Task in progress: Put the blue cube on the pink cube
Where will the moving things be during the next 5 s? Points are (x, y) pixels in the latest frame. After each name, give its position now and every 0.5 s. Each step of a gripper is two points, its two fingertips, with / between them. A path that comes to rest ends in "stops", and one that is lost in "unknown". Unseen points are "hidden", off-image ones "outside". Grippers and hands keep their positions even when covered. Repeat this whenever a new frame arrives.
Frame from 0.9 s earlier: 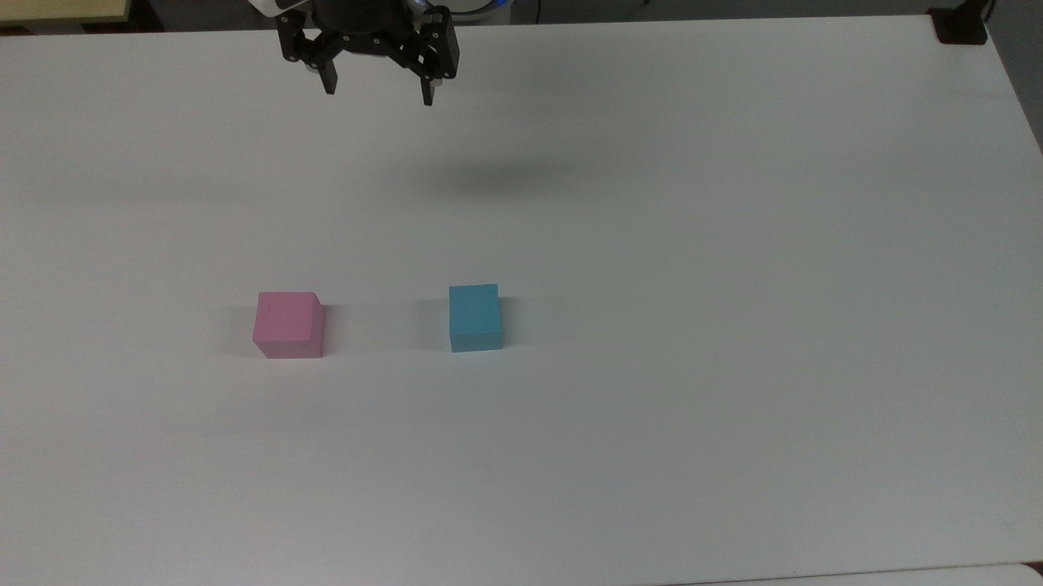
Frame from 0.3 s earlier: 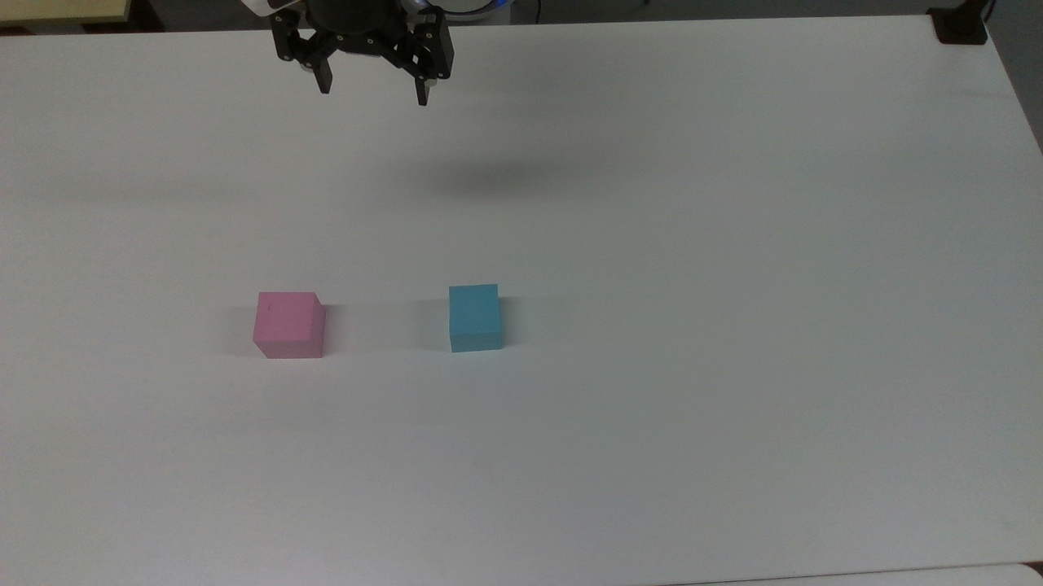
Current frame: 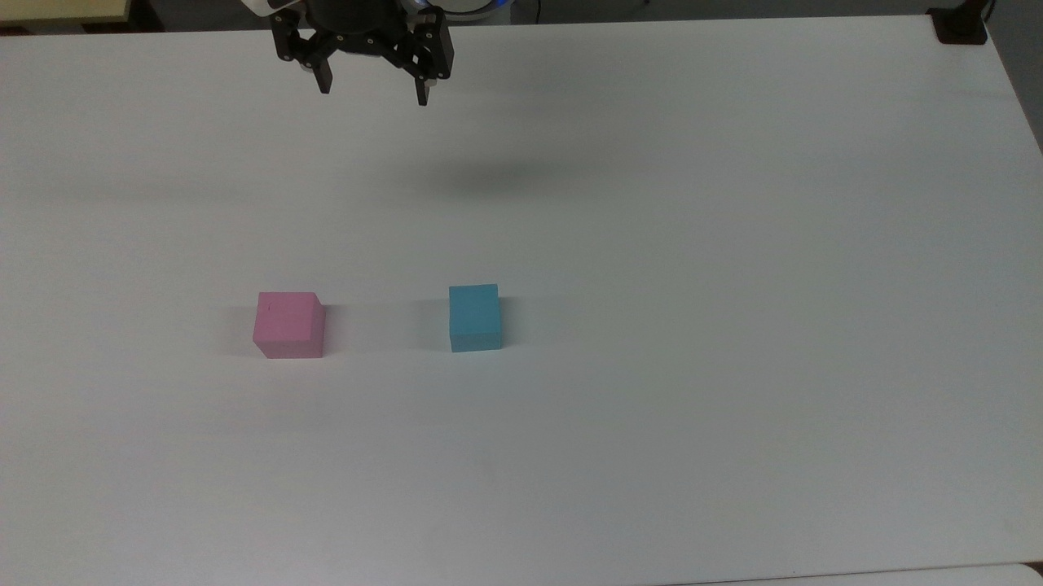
blue cube: (476, 317) (476, 317) (476, 317) (476, 317) (476, 317) (397, 302) (295, 287) (280, 289) (285, 296) stops
gripper: (329, 89)/(417, 98) (339, 116)/(426, 124) (416, 232)/(496, 232) (448, 290)/(520, 287) (446, 314)/(511, 313) (415, 314)/(461, 317) (269, 286)/(318, 290) (259, 292)/(310, 295) (226, 290)/(308, 295) (255, 196)/(342, 208) (320, 122)/(408, 138)

